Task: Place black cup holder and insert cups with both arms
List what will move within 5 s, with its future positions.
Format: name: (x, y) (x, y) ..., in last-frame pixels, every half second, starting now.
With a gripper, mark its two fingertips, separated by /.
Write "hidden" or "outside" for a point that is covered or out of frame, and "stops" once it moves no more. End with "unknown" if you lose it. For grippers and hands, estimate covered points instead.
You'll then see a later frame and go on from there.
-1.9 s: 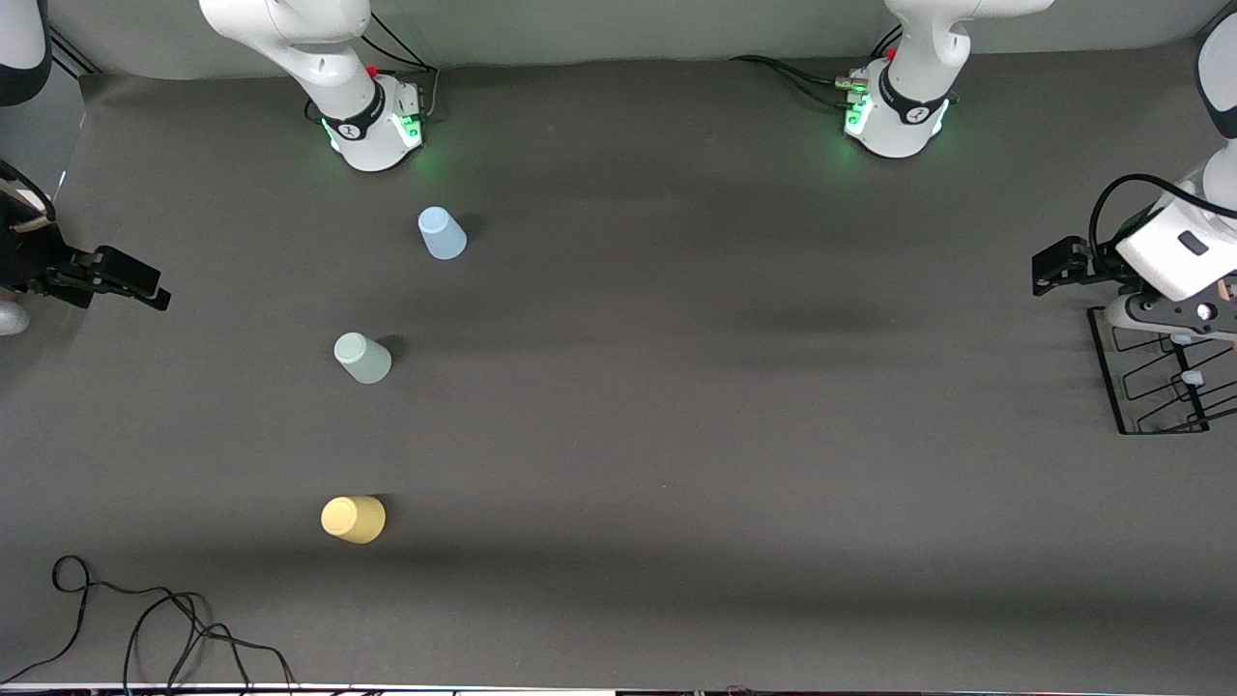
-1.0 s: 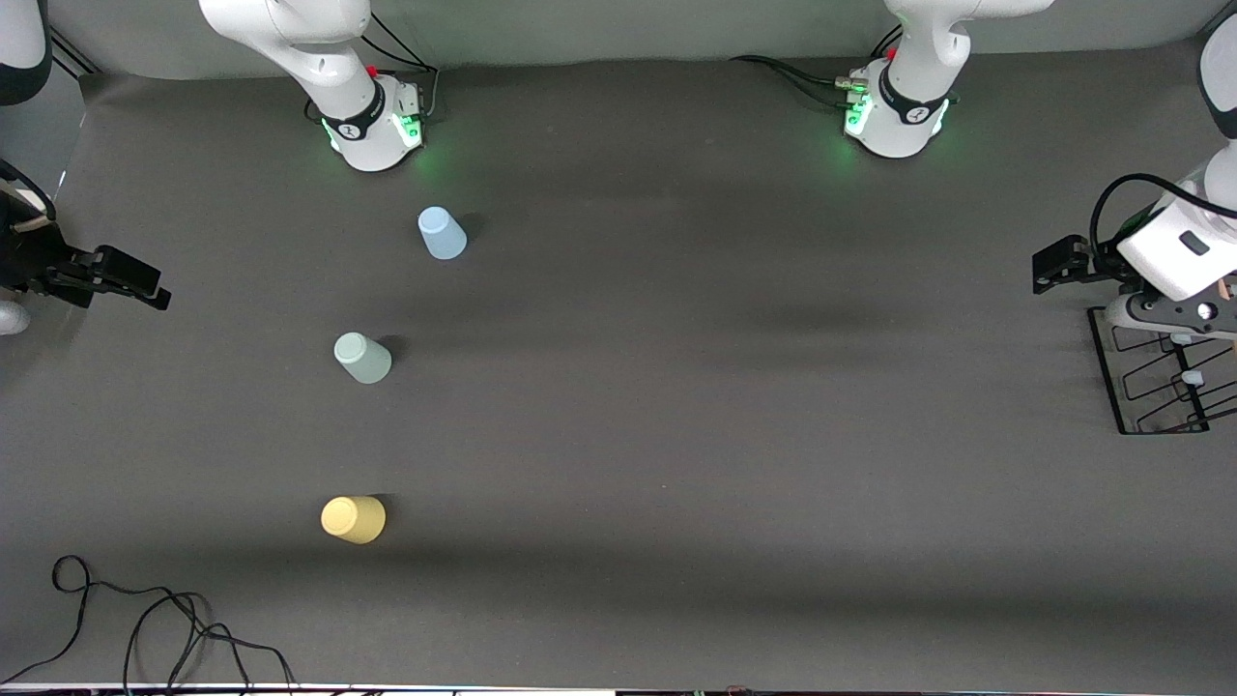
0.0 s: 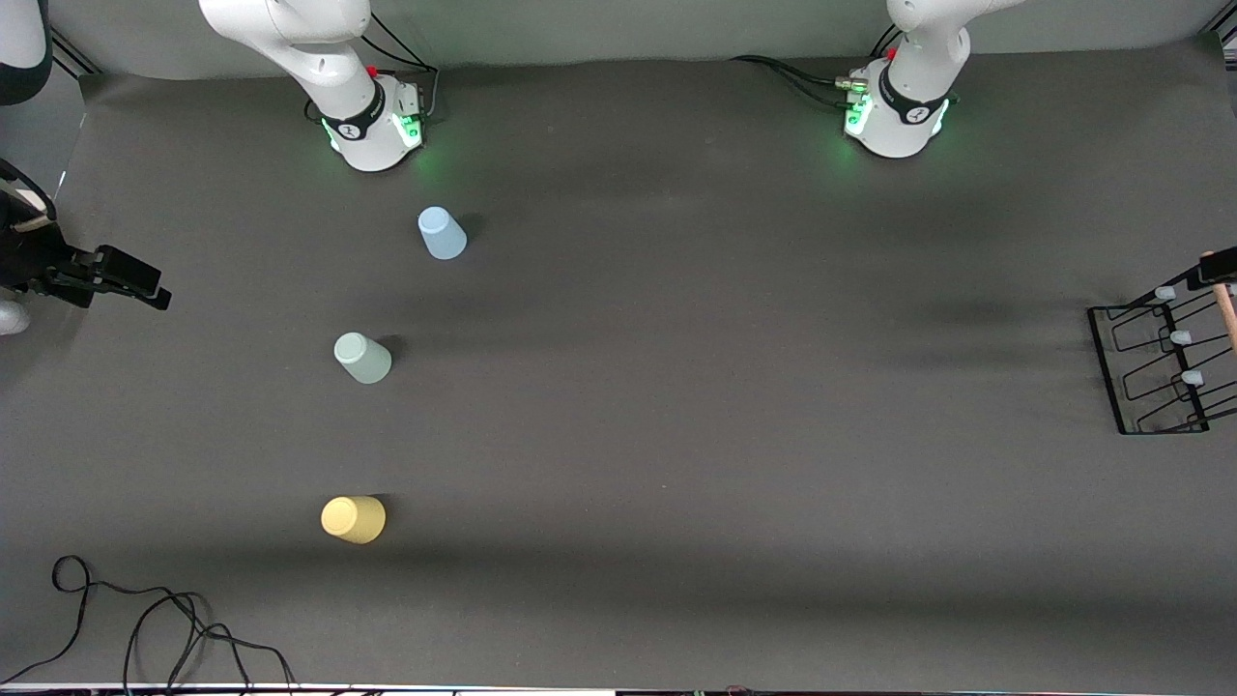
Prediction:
black wire cup holder with wooden handle: (1173, 360) (1173, 360) (1173, 360) (1168, 356) (1136, 343) (1116, 394) (849, 381) (748, 385) (679, 375) (663, 376) (661, 372)
robot's left gripper: (1193, 283)/outside (1195, 319)/outside (1201, 337)/outside (1206, 344)/(1231, 348) (1191, 347)/(1194, 348) (1090, 367)/(1093, 367) (881, 375)/(884, 375) (749, 366)/(752, 366) (674, 362)/(677, 362) (660, 363)/(663, 363) (639, 370)/(678, 369)

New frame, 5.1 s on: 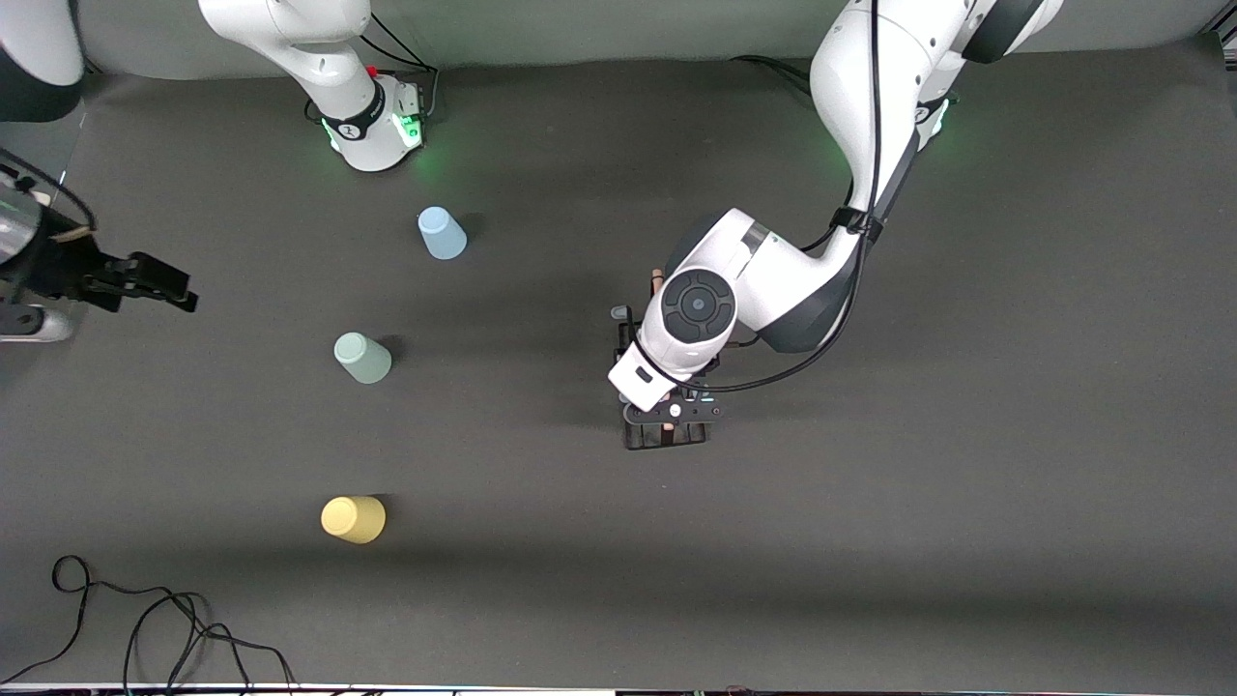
pale green cup: (361, 358) (361, 358) (361, 358) (361, 358) (362, 357) (354, 354) (317, 348) (459, 326) (610, 307) (630, 306) (620, 310)
robot's left gripper: (635, 370)/(681, 369) (657, 337)/(720, 334) (913, 292)/(997, 293) (1080, 312)/(1166, 320) (1103, 294)/(1182, 300) (1055, 256)/(1129, 251) stops
robot's right gripper: (122, 305)/(192, 305) (189, 268)/(256, 263) (248, 317)/(306, 310) (314, 354)/(365, 346) (330, 359)/(379, 352) (337, 346)/(371, 342) (285, 338)/(324, 331) (422, 316)/(466, 316) (614, 276)/(655, 284) (612, 285)/(651, 295) (600, 284)/(639, 295)

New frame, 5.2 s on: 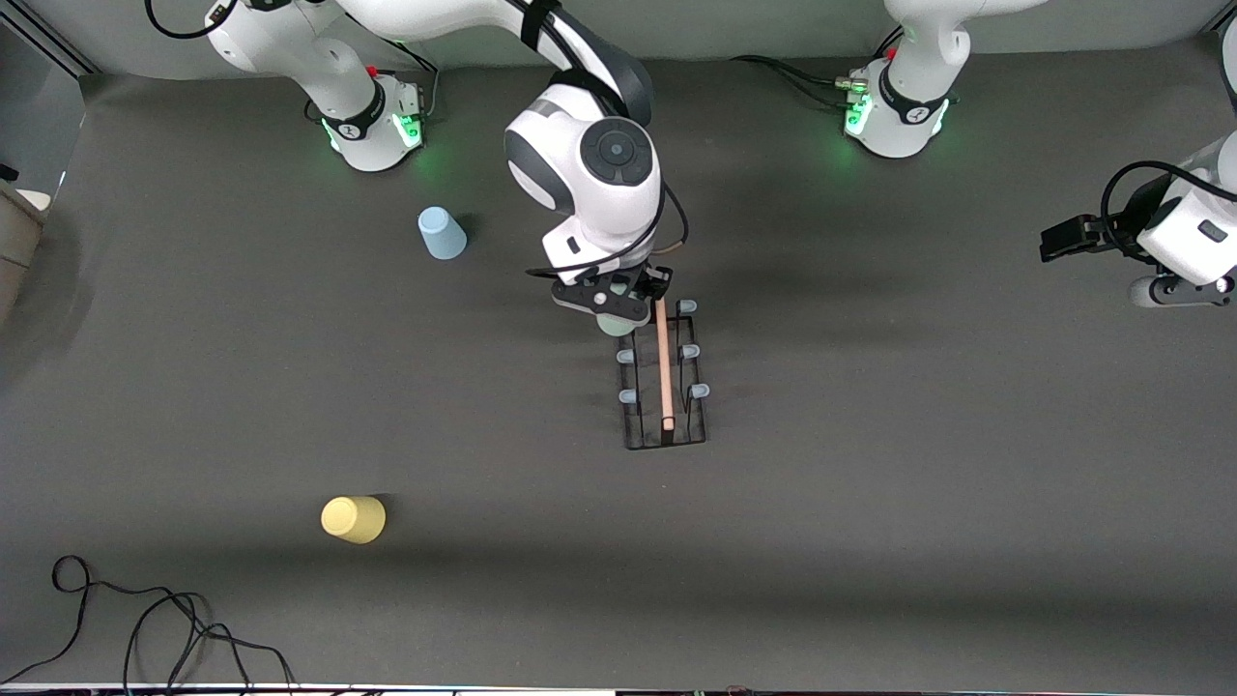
yellow cup: (354, 518) (354, 518) (354, 518) (354, 518) (354, 518) (354, 518) (354, 518) (348, 522) (332, 486) (406, 421) (574, 375)
robot's right gripper: (600, 288)/(638, 299) (608, 303)/(644, 313) (590, 297)/(646, 313) (437, 347)/(507, 351) (227, 450)/(297, 437) (283, 512)/(343, 499) (312, 520)/(367, 509) (327, 520)/(364, 511) (283, 496)/(326, 484) (391, 396)/(438, 392) (563, 345)/(608, 352)

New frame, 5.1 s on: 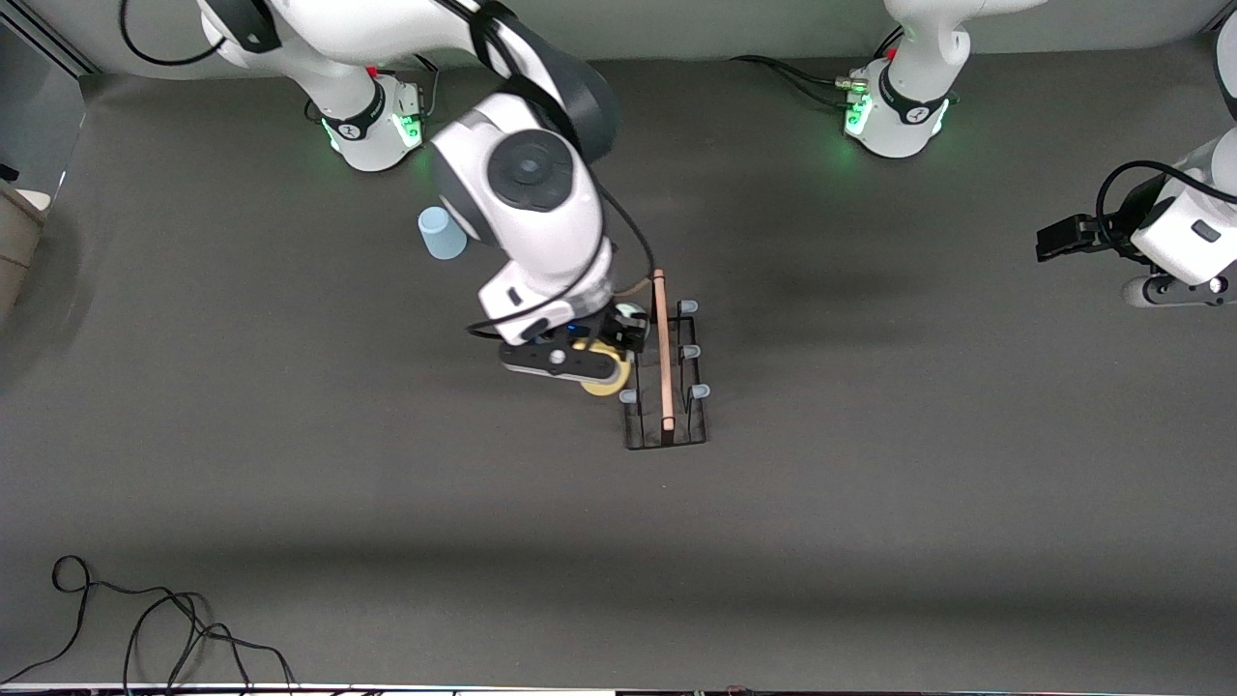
yellow cup: (601, 367) (619, 396) (627, 403) stops
robot's right gripper: (577, 349)/(622, 356) (596, 378)/(637, 386) (605, 385)/(646, 392) (609, 398)/(649, 405) (588, 385)/(648, 396) (478, 296)/(553, 302) (234, 288)/(313, 280) (96, 300)/(174, 292) (73, 299)/(152, 294) (76, 299)/(154, 296) (87, 300)/(161, 296)

